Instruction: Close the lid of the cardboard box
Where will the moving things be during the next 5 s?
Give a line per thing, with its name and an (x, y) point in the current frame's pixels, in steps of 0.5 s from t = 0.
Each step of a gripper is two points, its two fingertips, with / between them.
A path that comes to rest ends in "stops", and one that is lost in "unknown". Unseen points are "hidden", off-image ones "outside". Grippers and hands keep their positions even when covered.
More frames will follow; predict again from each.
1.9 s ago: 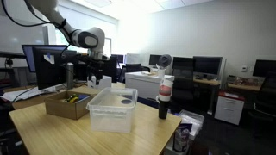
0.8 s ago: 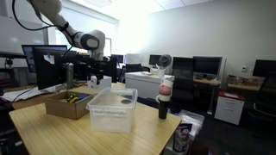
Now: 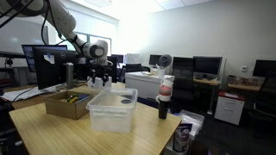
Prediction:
brown cardboard box with hinged lid: (70, 103) (70, 103) (70, 103) (70, 103) (70, 104) (68, 103) (68, 102) (68, 101) (67, 100) stops
gripper: (103, 86)/(94, 83) (105, 86)/(96, 84) (104, 88)/(95, 85) (100, 90)/(94, 88) (97, 91)/(95, 90) (93, 88)/(92, 88) (90, 85)/(90, 85) (92, 82)/(91, 82) (91, 83)/(91, 83) (89, 83)/(89, 83) (86, 82)/(86, 82)

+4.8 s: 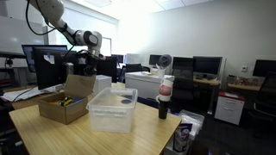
brown cardboard box with hinged lid: (66, 100) (64, 101) (64, 103) (63, 106) (63, 107) stops
gripper: (88, 82)/(88, 82) (81, 82)/(80, 82) (71, 84)/(71, 84) (69, 93)/(68, 93) (64, 96)/(63, 96) (64, 99)/(63, 99) (65, 99)/(64, 99) (65, 99)/(65, 99) (66, 99)/(65, 99) (68, 99)/(64, 96) (74, 94)/(64, 91)

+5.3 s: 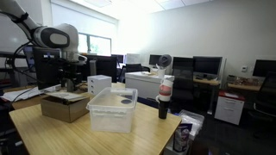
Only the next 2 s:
gripper: (75, 91)/(64, 88) (78, 82)/(65, 79) (86, 71)/(72, 69) (90, 64)/(76, 62) (91, 61)/(77, 60)

